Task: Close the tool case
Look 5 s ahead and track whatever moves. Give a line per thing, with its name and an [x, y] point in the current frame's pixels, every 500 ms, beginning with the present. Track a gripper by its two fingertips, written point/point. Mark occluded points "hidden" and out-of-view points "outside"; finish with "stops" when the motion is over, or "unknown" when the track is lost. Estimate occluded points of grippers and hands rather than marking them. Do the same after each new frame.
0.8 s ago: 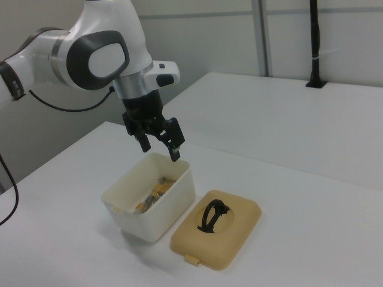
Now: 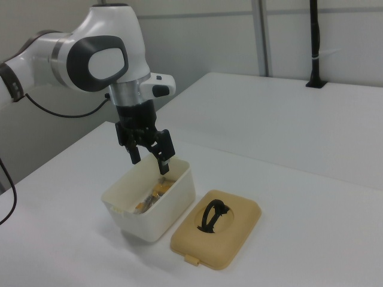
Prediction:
tan lid with black handle: [216, 228] [216, 228] [216, 228] [216, 228] [216, 228] [216, 228] [222, 220] [229, 210] [210, 199] [184, 186] [158, 174]
gripper: [165, 172]/[139, 163] [179, 176]/[154, 168] [208, 181]/[182, 175] [219, 196]/[193, 188] [217, 206]/[195, 197] [214, 213]/[201, 210] [210, 212]/[207, 211] [221, 197]/[217, 196] [226, 173]/[223, 173] [194, 157]/[190, 156] [150, 152]/[147, 152]

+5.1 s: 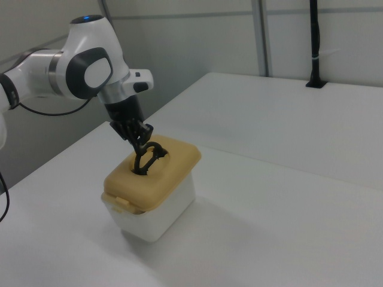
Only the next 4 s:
tan lid with black handle: [152, 172] [150, 175] [147, 179] stops
gripper: [145, 153]/[142, 153] [135, 166]/[132, 165] [137, 160]/[134, 159] [139, 163]/[134, 162] [144, 162]/[131, 158] [153, 153]/[132, 145] [162, 148]/[138, 137] [157, 151]/[133, 140] [165, 152]/[140, 141]

